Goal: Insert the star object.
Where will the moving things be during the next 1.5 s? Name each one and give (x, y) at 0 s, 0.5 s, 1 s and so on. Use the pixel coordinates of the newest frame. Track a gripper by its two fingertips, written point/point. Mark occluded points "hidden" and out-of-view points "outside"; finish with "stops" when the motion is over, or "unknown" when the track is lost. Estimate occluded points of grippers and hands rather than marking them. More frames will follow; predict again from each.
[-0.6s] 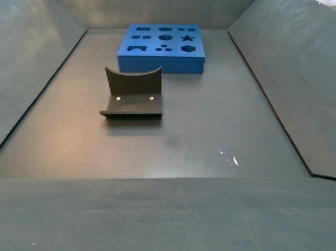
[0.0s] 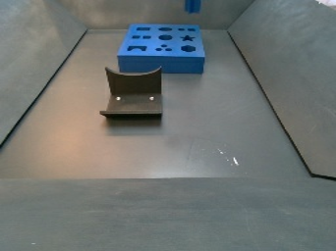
blue star peg: (193, 4) (193, 14) (189, 20) (192, 27)
robot gripper: outside (184, 4)/(202, 6) (180, 14)/(197, 17) (183, 24)/(201, 27)

